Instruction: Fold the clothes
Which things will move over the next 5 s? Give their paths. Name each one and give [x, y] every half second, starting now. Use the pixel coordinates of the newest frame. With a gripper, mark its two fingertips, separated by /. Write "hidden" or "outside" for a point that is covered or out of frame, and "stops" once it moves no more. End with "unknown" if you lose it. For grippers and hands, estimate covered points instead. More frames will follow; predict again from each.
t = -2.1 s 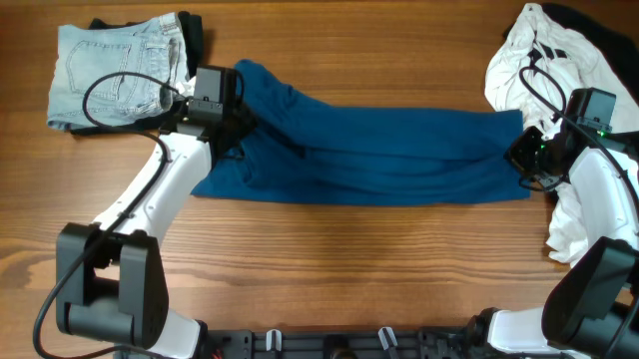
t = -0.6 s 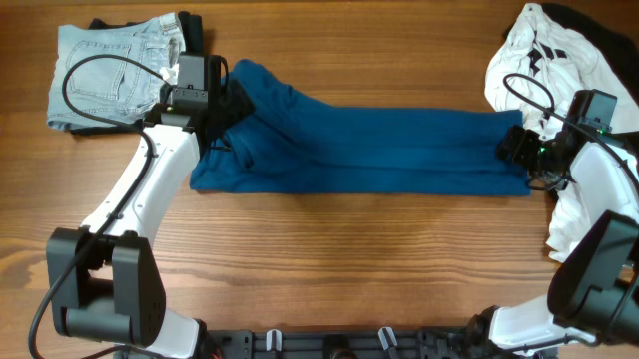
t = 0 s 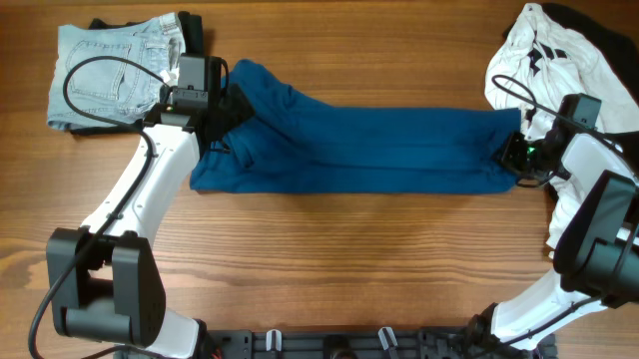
blue shirt: [338, 143] [350, 142] [361, 141] [345, 141] [335, 142] [335, 142] [335, 142] [328, 140] [311, 135] [293, 131] [314, 130]
robot's left gripper: [200, 127]/[241, 102] [199, 130]/[240, 105] [199, 134]/[240, 109] [199, 134]/[240, 109] [199, 133]/[240, 109] [201, 124]/[243, 122] [221, 126]/[257, 133] [245, 124]/[273, 132] [265, 129]/[266, 129] [224, 103]/[225, 103] [279, 101]/[280, 102]
robot's right gripper: [494, 158]/[503, 162] [537, 142]/[538, 143] [489, 128]/[490, 129] [391, 131]/[416, 131] [391, 132]/[415, 131] [388, 130]/[416, 129] [406, 118]/[439, 115] [407, 119]/[441, 115] [414, 112]/[433, 110] [391, 123]/[391, 123] [379, 139]/[379, 139]

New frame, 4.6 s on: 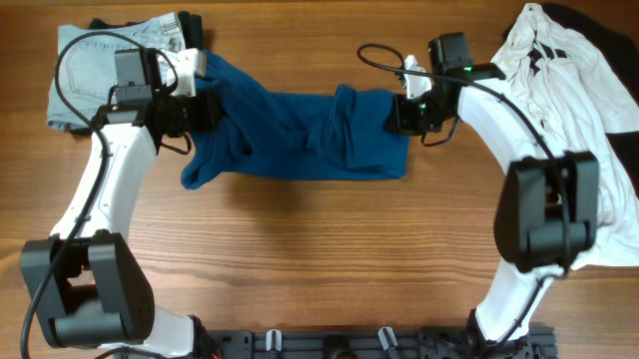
blue shirt: [290, 130] [321, 130] [346, 130] [352, 127] [356, 124] [355, 123] [355, 123] [355, 123] [357, 122] [366, 124] [366, 126]
robot's left gripper: [227, 105]/[228, 105] [299, 99]/[299, 99] [355, 111]/[356, 111] [385, 108]/[386, 108] [398, 95]/[435, 121] [276, 68]/[319, 69] [230, 90]/[277, 83] [200, 97]/[246, 83] stops
robot's right gripper: [384, 129]/[385, 129] [379, 139]/[379, 139] [395, 103]/[396, 103] [494, 53]/[495, 53] [494, 54]/[495, 54] [455, 62]/[473, 67] [365, 100]/[392, 93] [358, 106]/[382, 101] [400, 104]/[400, 104] [414, 104]/[457, 111] [393, 118]/[431, 126]

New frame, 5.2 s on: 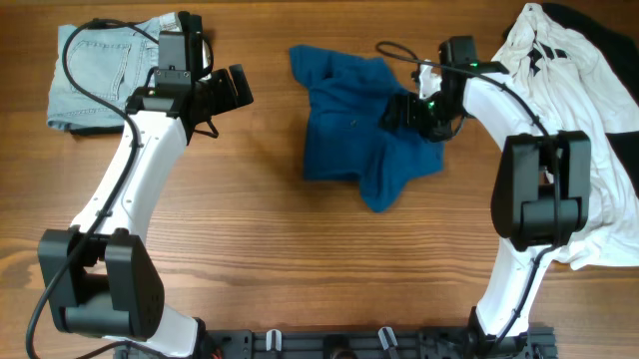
blue shirt: [365, 126] [313, 128] [313, 130] [313, 131] [308, 131] [298, 128] [283, 124] [274, 120] [260, 112] [236, 102] [171, 84]
robot's left gripper: [200, 97]/[246, 83] [200, 101]/[246, 87] [218, 101]/[263, 92] [282, 147]/[327, 155] [264, 174]/[308, 181] [212, 154]/[257, 160] [254, 110]/[299, 127] [284, 122]/[323, 144] [288, 114]/[313, 129] [276, 111]/[278, 112] [246, 51]/[249, 52]
robot's right gripper: [380, 124]/[416, 133] [332, 126]/[352, 128] [375, 72]/[409, 72] [456, 57]/[496, 69] [457, 57]/[497, 69] stops

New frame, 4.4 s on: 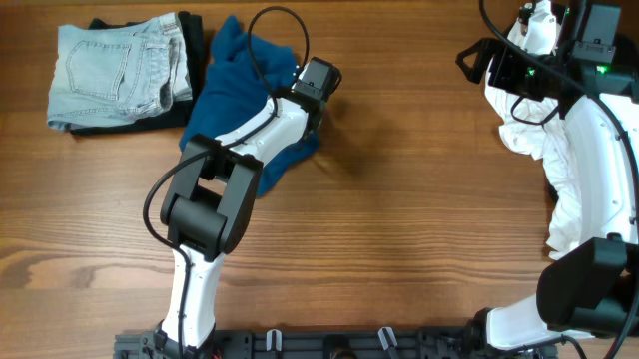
blue shirt: [250, 106] [184, 88] [118, 69] [64, 55] [58, 56] [62, 55] [90, 70] [93, 69] [115, 68] [118, 66] [124, 69]
robot's left gripper: [282, 111]/[283, 111] [255, 69]/[257, 70] [156, 22]/[159, 23] [53, 17]/[57, 18] [49, 15]/[53, 16] [55, 19]/[58, 19] [117, 37]/[168, 44] [167, 38]/[215, 40] [75, 31]/[125, 13] [140, 64]/[182, 53] [138, 62]/[184, 51]

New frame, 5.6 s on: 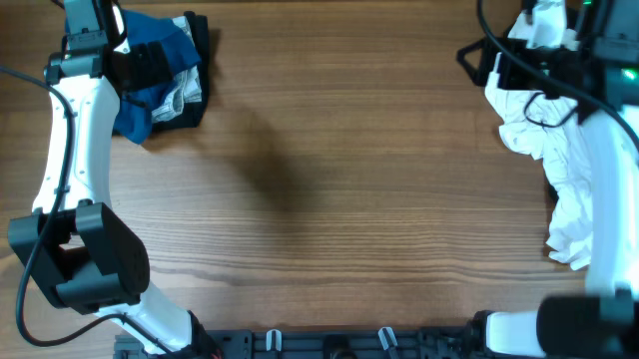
robot's left gripper: [110, 79]/[161, 65] [110, 79]/[161, 65] [110, 79]/[161, 65] [111, 79]/[162, 65] [111, 79]/[162, 65] [111, 79]/[162, 65] [114, 79]/[165, 66] [114, 65]/[174, 54] [149, 166]/[205, 164] [159, 184]/[213, 186] [151, 183]/[207, 183]
robot's right gripper: [462, 53]/[508, 54] [485, 66]/[538, 71] [486, 73]/[553, 53] [438, 175]/[492, 159] [432, 194]/[484, 179] stops

